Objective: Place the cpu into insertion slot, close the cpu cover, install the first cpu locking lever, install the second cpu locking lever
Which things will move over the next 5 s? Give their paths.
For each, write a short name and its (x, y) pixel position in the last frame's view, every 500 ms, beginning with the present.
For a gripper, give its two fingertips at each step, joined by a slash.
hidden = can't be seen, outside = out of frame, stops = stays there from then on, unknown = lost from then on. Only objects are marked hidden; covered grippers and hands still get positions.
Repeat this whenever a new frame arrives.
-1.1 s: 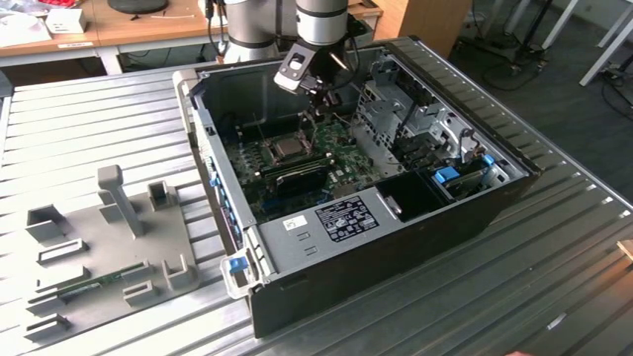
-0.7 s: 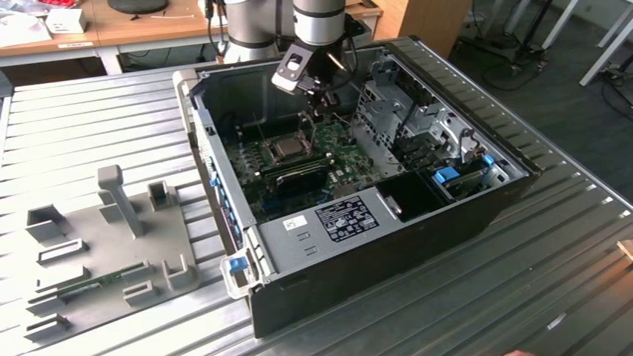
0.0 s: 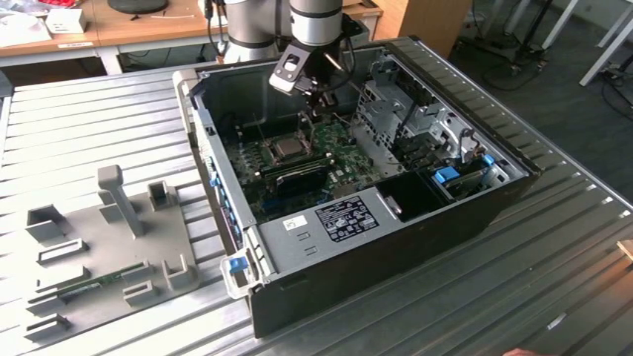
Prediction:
metal CPU socket cover: (305, 128) (300, 130) (287, 146) stops
gripper: (316, 121)/(316, 121) (314, 121)/(314, 121) (313, 121)/(313, 121) (312, 122)/(312, 121) (308, 123)/(308, 123) (307, 123)/(307, 123) (305, 124)/(305, 124) stops

